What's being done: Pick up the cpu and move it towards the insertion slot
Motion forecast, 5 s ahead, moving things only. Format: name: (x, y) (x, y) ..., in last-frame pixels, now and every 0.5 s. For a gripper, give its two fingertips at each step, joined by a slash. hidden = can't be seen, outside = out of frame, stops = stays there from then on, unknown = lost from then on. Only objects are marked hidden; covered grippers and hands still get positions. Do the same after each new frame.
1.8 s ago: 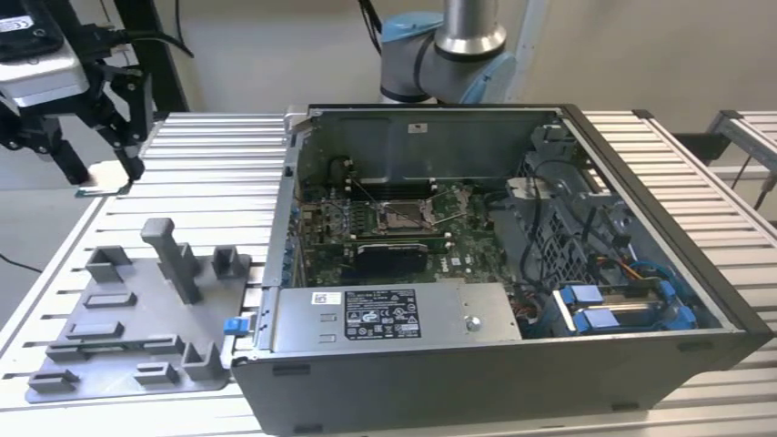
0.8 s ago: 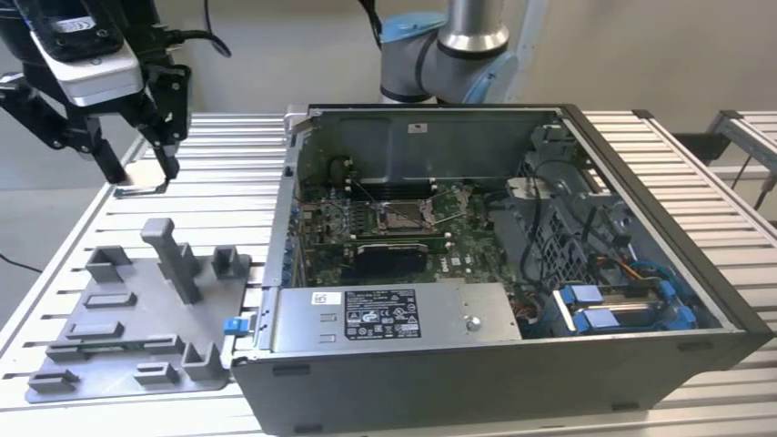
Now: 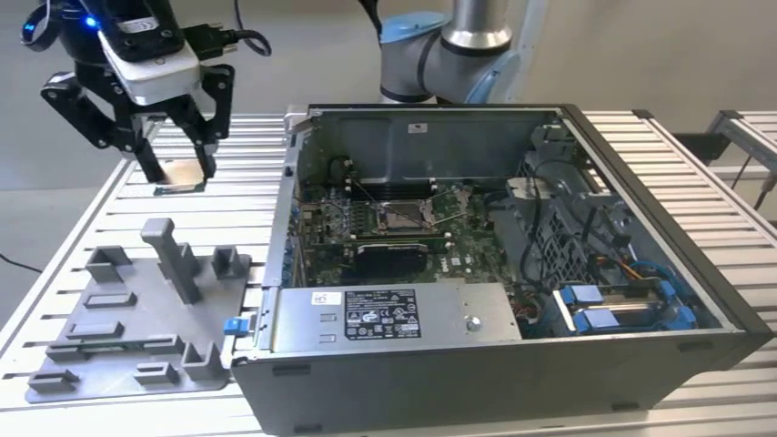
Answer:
square metal CPU chip: (181, 176) (207, 175) (233, 174) (252, 174) (278, 172) (304, 172) (323, 171) (331, 171) (339, 171) (347, 170) (353, 167)
gripper: (197, 174)/(197, 174) (221, 173)/(221, 173) (245, 172)/(245, 172) (268, 172)/(268, 172) (291, 171)/(291, 171) (314, 171)/(314, 171) (332, 171)/(332, 171) (343, 171)/(343, 171) (349, 171)/(349, 171) (355, 171)/(355, 171) (360, 167)/(360, 167)

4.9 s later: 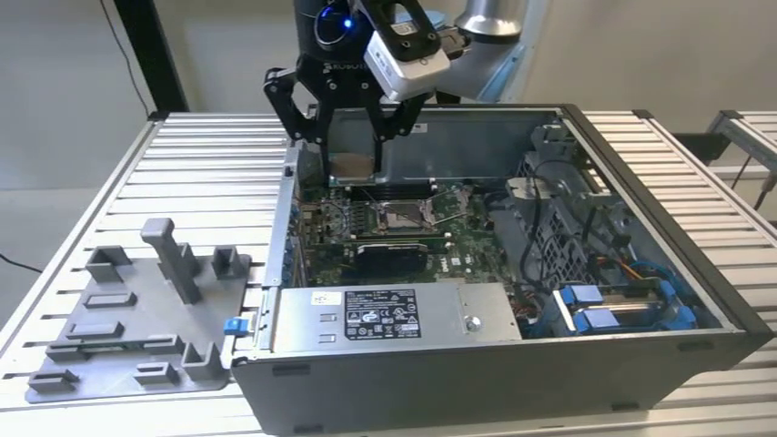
square metal CPU chip: (352, 168) (355, 164) (357, 162) (358, 161) (359, 158) (362, 153) (364, 148) (367, 144) (372, 139) (376, 135) (378, 131)
gripper: (359, 168)/(359, 168) (363, 164)/(363, 164) (365, 163)/(365, 163) (365, 162)/(365, 162) (365, 158)/(365, 158) (366, 153)/(366, 153) (369, 149)/(369, 149) (374, 145)/(374, 145) (378, 141)/(378, 141) (382, 137)/(382, 137) (384, 133)/(384, 133)

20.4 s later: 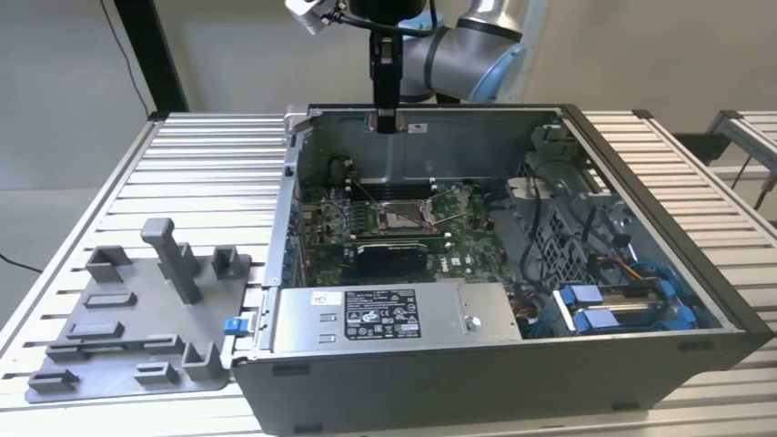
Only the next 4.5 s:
square metal CPU chip: (386, 121) (387, 125) (387, 128) (387, 132) (387, 135) (386, 138) (386, 141) stops
gripper: (392, 122)/(392, 122) (392, 126)/(392, 126) (392, 131)/(392, 131) (392, 134)/(392, 134) (391, 138)/(391, 138) (391, 141)/(391, 141) stops

